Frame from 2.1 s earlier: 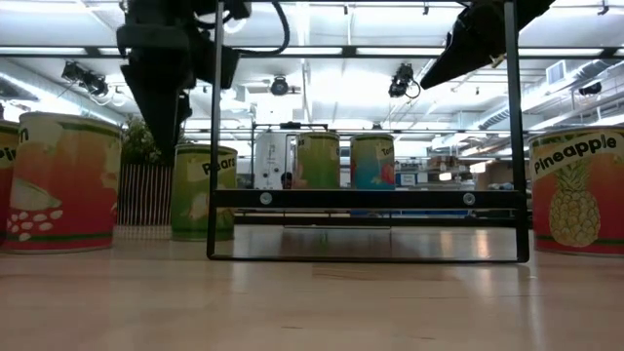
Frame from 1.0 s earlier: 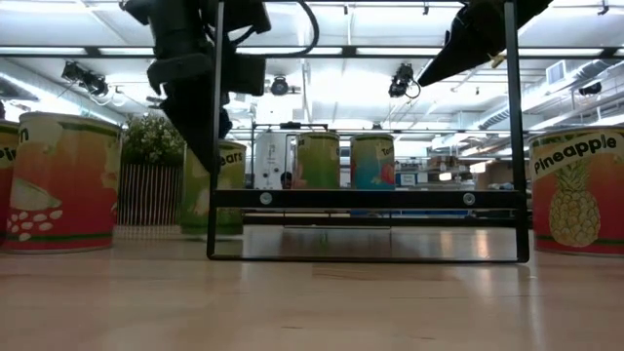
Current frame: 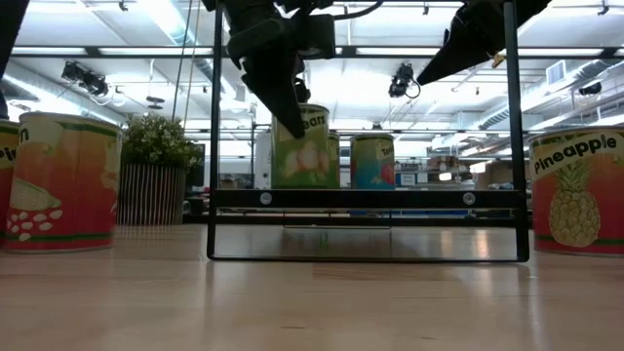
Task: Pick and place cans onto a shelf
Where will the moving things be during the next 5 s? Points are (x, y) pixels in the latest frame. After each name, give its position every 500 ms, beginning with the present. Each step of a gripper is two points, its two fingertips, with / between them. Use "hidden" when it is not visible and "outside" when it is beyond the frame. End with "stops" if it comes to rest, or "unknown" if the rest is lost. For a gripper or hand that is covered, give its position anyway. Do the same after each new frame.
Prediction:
green pears can: (300, 148) (301, 151) (305, 156) (316, 159) stops
robot's left gripper: (308, 146)/(302, 138) (311, 133)/(299, 133) (296, 121)/(284, 136) (283, 123)/(271, 138) (268, 132)/(263, 148) (264, 117)/(271, 123) (271, 125)/(284, 129) (269, 127)/(283, 131) (267, 141)/(282, 149) (272, 141)/(288, 149) (271, 149)/(279, 155)
robot's right gripper: (419, 83)/(419, 80) (419, 82)/(419, 81) (419, 82)/(419, 81) (411, 79)/(410, 79) (365, 106)/(362, 96) (355, 120)/(352, 107) (343, 133)/(344, 115) (336, 129)/(337, 113) (341, 133)/(343, 120) (338, 126)/(338, 116) (340, 119)/(336, 109)

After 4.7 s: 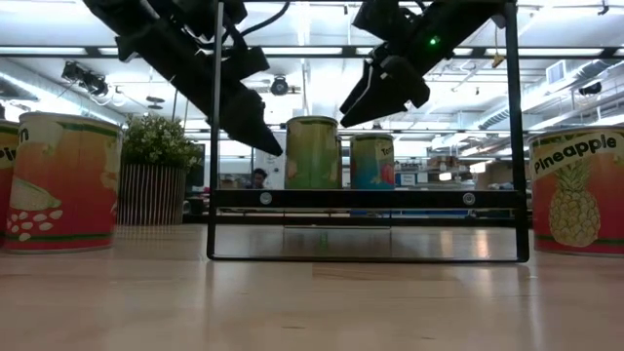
robot's left gripper: (267, 143)/(281, 152) (278, 136)/(290, 142) (278, 134)/(291, 142) (264, 146)/(276, 156) (260, 141)/(279, 151) (274, 144)/(293, 153) (270, 146)/(286, 156) (277, 118)/(287, 110) (286, 95)/(298, 92) (287, 91)/(298, 91) (283, 99)/(294, 100)
robot's right gripper: (343, 124)/(343, 110) (331, 121)/(329, 108) (333, 130)/(334, 115) (377, 114)/(375, 100) (410, 148)/(415, 131) (385, 149)/(392, 136) (395, 135)/(402, 122) (439, 132)/(435, 145) (497, 143)/(505, 161) (529, 153)/(540, 164) (602, 139)/(588, 156)

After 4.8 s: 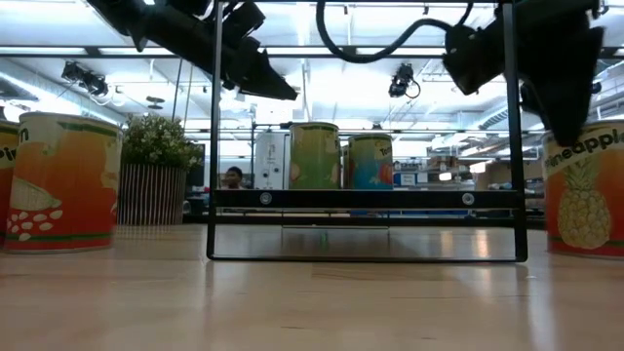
red pineapple can: (594, 189) (593, 185) (592, 181) (585, 172) (555, 169) (475, 137) (414, 120) (399, 145) (400, 154) (398, 153) (394, 153)
robot's left gripper: (285, 95)/(296, 95) (283, 100)/(294, 100) (283, 100)/(294, 99) (283, 99)/(294, 99) (283, 101)/(294, 100) (267, 105)/(273, 100) (262, 104)/(264, 94) stops
robot's right gripper: (568, 143)/(570, 159) (619, 137)/(596, 155) (617, 133)/(589, 152) (587, 127)/(560, 142) (544, 131)/(523, 142) (467, 104)/(458, 119) (406, 75)/(400, 96) (382, 107)/(374, 120) (371, 105)/(364, 112) (438, 106)/(426, 102) (434, 134)/(427, 128)

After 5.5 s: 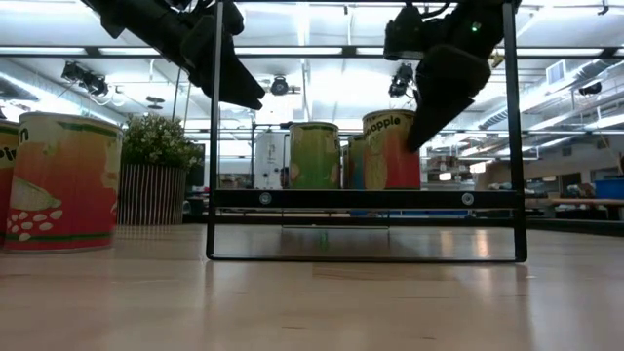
robot's right gripper: (408, 150)/(408, 147) (428, 127)/(421, 126) (439, 128)/(431, 124) (438, 99)/(434, 100) (442, 101)/(437, 102) (499, 117)/(487, 122) (533, 103)/(522, 117) (468, 98)/(466, 106) (428, 121)/(421, 116) (421, 122)/(419, 108) (427, 123)/(419, 115)

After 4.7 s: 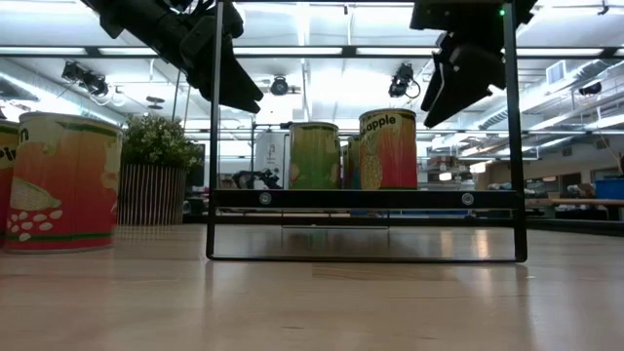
red pineapple can: (388, 152) (388, 152) (385, 152) (375, 153) (369, 154) stops
robot's left gripper: (259, 109)/(262, 97) (259, 109)/(262, 97) (259, 110)/(263, 97) (259, 110)/(263, 97) (259, 110)/(263, 97) (259, 109)/(263, 96) (259, 109)/(263, 96) (256, 113)/(260, 101) (255, 115)/(257, 104) (255, 115)/(256, 105) (251, 119)/(252, 110)
robot's right gripper: (427, 125)/(424, 109) (421, 130)/(416, 118) (418, 147)/(415, 134) (388, 114)/(388, 100) (374, 86)/(373, 80) (362, 108)/(363, 101) (352, 117)/(359, 108) (425, 51)/(418, 69) (575, 121)/(565, 140) outside outside

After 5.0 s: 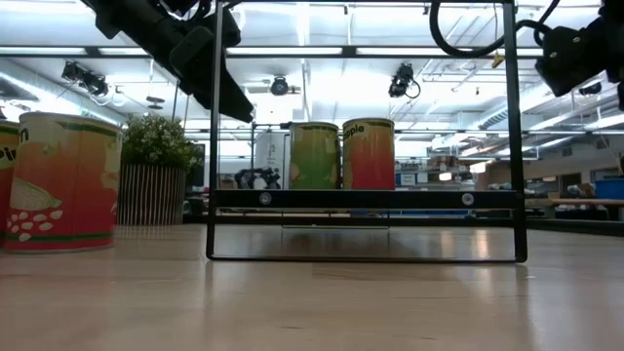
blue and cream can: hidden (618, 189) (552, 157) (486, 126) (431, 103) (424, 118) (416, 133) (409, 145) (404, 145) stops
robot's left gripper: (251, 119)/(252, 110) (252, 118)/(251, 111) (252, 137)/(252, 130) (248, 143)/(251, 132) (248, 143)/(251, 132) (250, 141)/(254, 127) (251, 141)/(255, 126) (250, 141)/(254, 127) (249, 142)/(253, 129) (253, 138)/(253, 122) (264, 93)/(251, 69)
robot's right gripper: outside outside (549, 117)/(540, 135) (501, 95)/(492, 115) (432, 64)/(409, 84) (427, 108)/(394, 120) (418, 111)/(385, 114) (438, 78)/(407, 85) (459, 104)/(434, 101) (420, 121)/(407, 115) (453, 119)/(435, 111)

